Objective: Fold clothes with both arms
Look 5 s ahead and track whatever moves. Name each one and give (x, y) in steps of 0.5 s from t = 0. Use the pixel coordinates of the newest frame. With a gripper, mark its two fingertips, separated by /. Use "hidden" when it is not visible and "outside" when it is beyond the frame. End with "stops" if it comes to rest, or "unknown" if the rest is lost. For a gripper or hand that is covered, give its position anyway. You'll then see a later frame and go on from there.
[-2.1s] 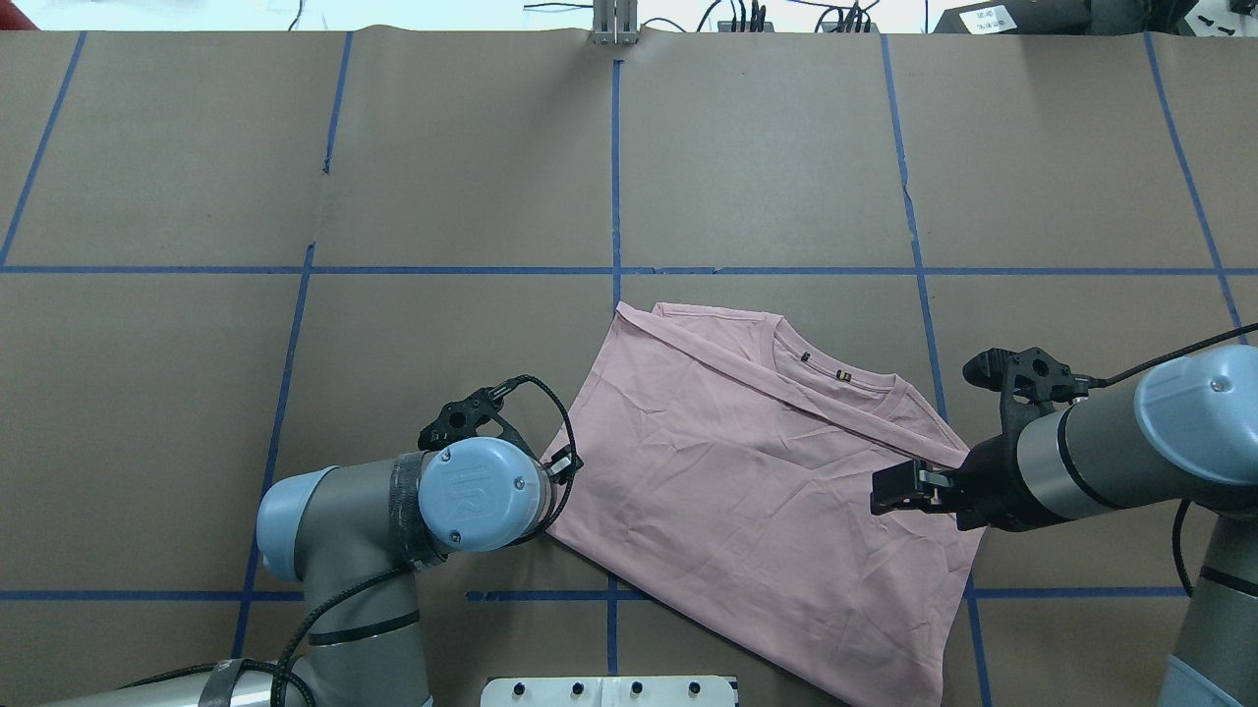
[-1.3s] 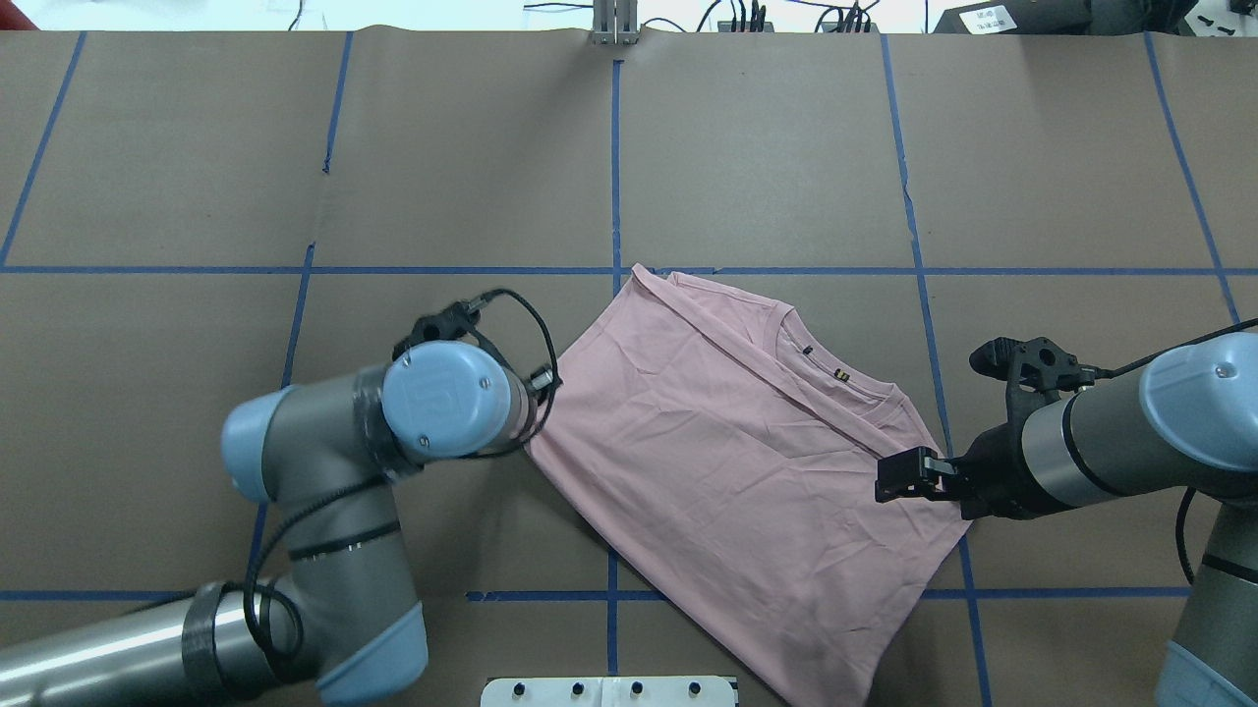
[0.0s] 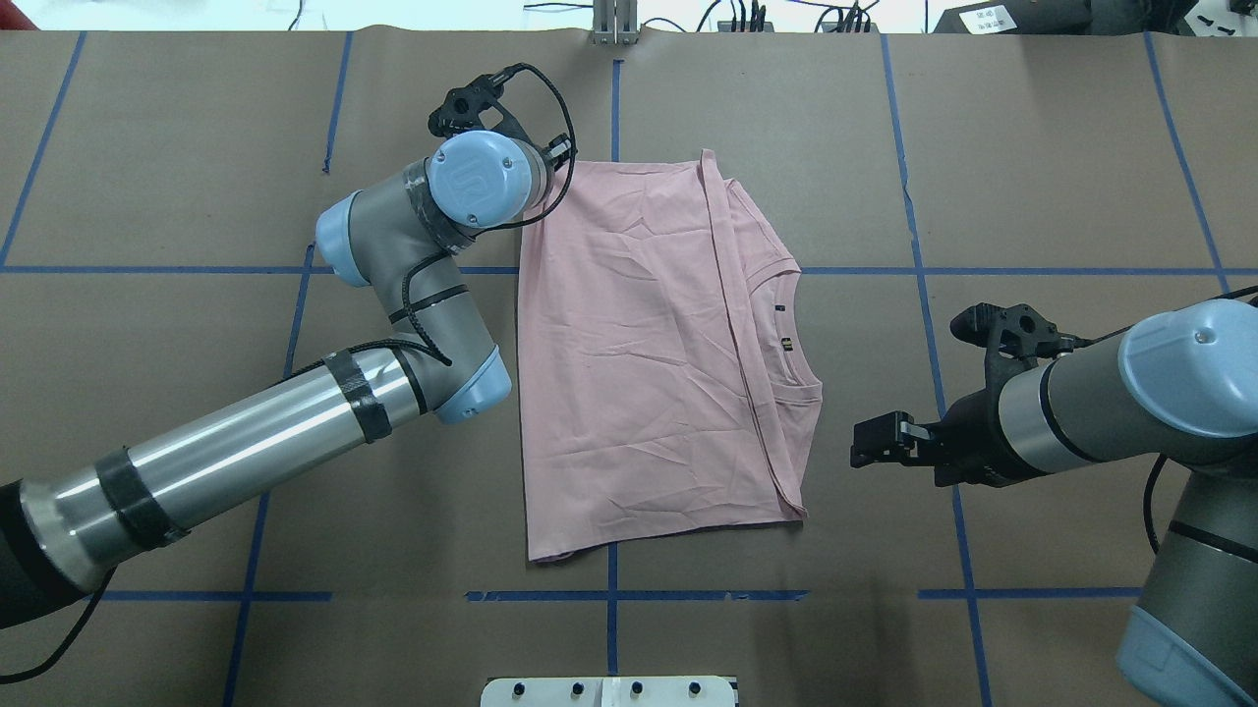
pink t-shirt: (658, 353) (646, 331) stops
robot's left gripper: (540, 174)/(542, 173) (541, 152)/(543, 151) (529, 156)/(569, 133) (505, 205)/(562, 171) (447, 329)/(509, 287) (473, 495)/(532, 445) (484, 529)/(542, 481) (495, 530)/(543, 491) (523, 513)/(527, 511) (522, 497)/(523, 496) (518, 485)/(519, 485)
robot's right gripper: (855, 458)/(933, 475) (846, 455)/(923, 472) (826, 431)/(902, 449) (828, 404)/(903, 423) (826, 396)/(901, 416) (827, 395)/(902, 415) (829, 393)/(903, 414) (831, 392)/(905, 413) (833, 391)/(907, 412) (815, 390)/(886, 416) (757, 423)/(827, 458)

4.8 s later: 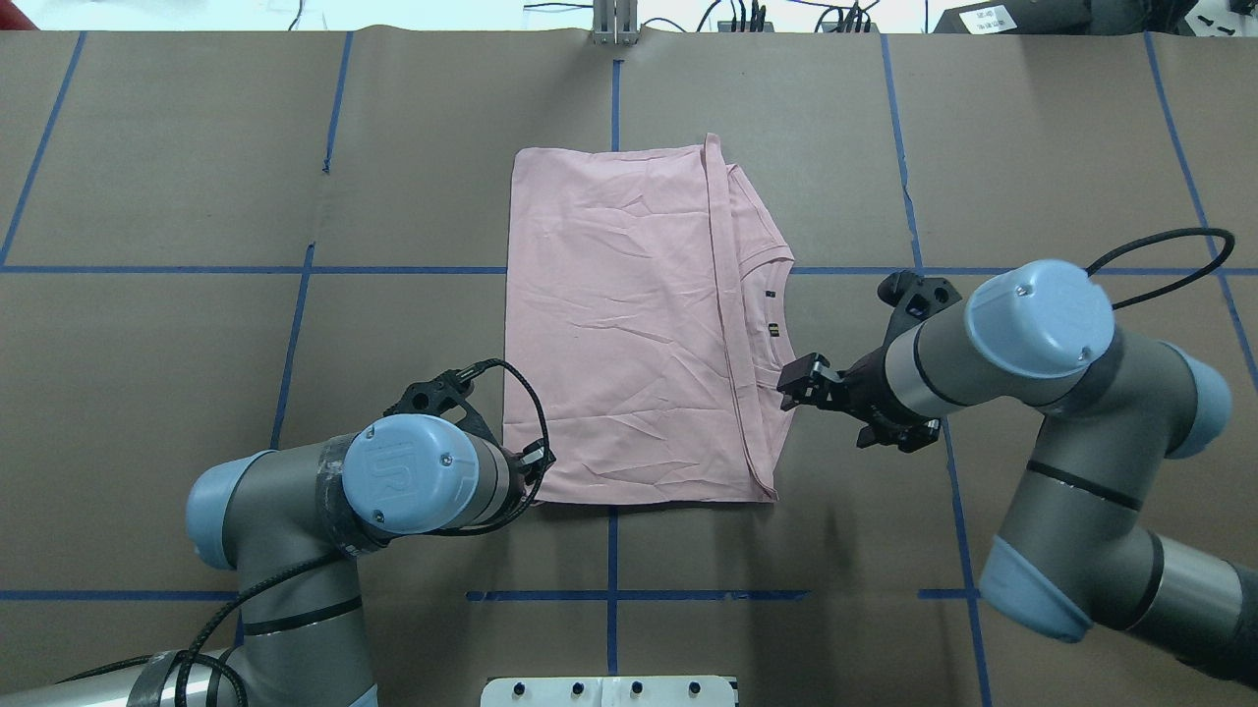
pink t-shirt: (645, 328) (645, 328) (645, 328) (645, 328) (645, 328) (645, 328) (646, 330) (645, 343) (643, 359) (640, 390) (641, 386)
robot's left gripper: (518, 487)/(519, 487) (519, 485)/(520, 484) (520, 486)/(522, 485) (522, 486)/(523, 485) (522, 486)/(523, 485) (522, 486)/(523, 485) (524, 485)/(525, 484) (526, 485)/(527, 484) (523, 502)/(524, 501) (513, 559)/(514, 559) (517, 552)/(519, 552)
robot's right gripper: (785, 406)/(855, 439) (729, 438)/(799, 471) (730, 451)/(798, 482) (734, 458)/(802, 488) (740, 464)/(790, 487) (738, 465)/(784, 485) (746, 469)/(765, 477) (748, 470)/(752, 472) (735, 480)/(739, 482) (730, 531)/(735, 533) (733, 511)/(738, 513)

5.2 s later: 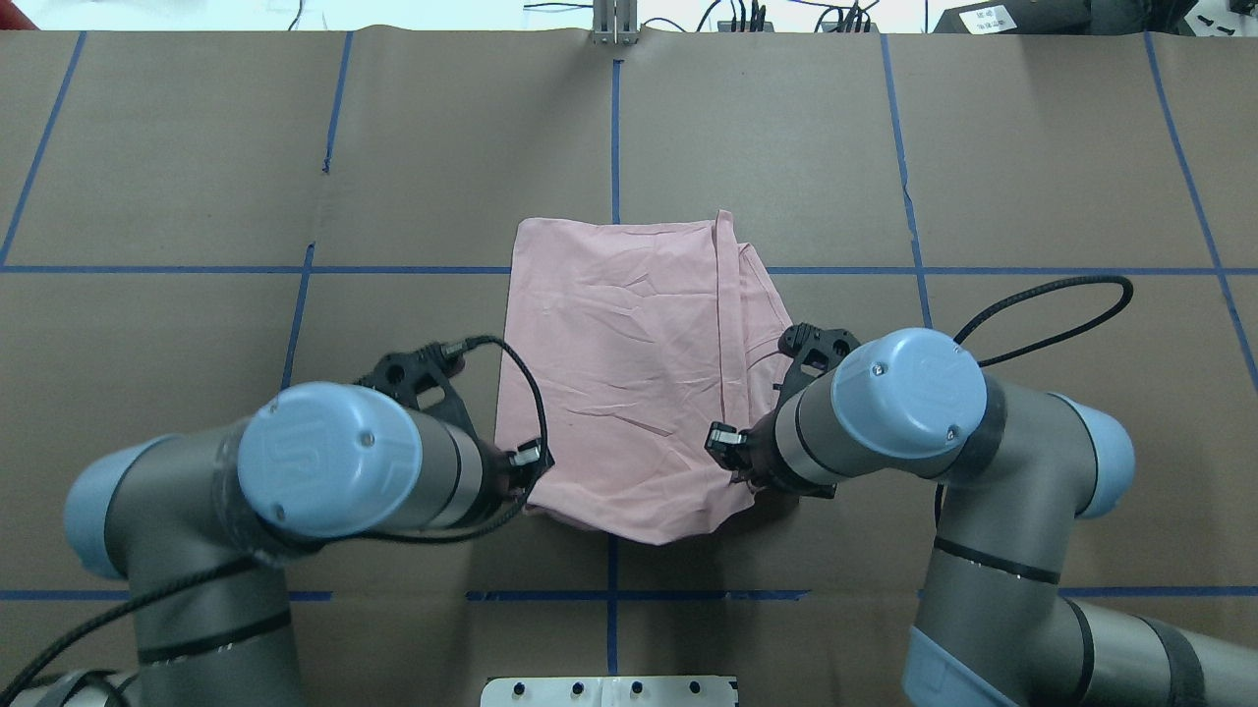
pink t-shirt: (643, 377) (644, 356) (638, 329) (628, 297) stops
robot's left gripper: (516, 489)/(517, 488) (525, 389)/(526, 388) (532, 298)/(534, 297) (508, 193)/(510, 192) (463, 179)/(508, 147) (385, 142)/(448, 108) (142, 80)/(226, 76) outside outside outside outside
robot's right gripper: (738, 474)/(743, 476) (732, 396)/(737, 398) (727, 328)/(731, 330) (714, 226)/(741, 242) (752, 162)/(808, 194) (846, 101)/(911, 125) (1087, 99)/(1167, 100) outside outside outside outside

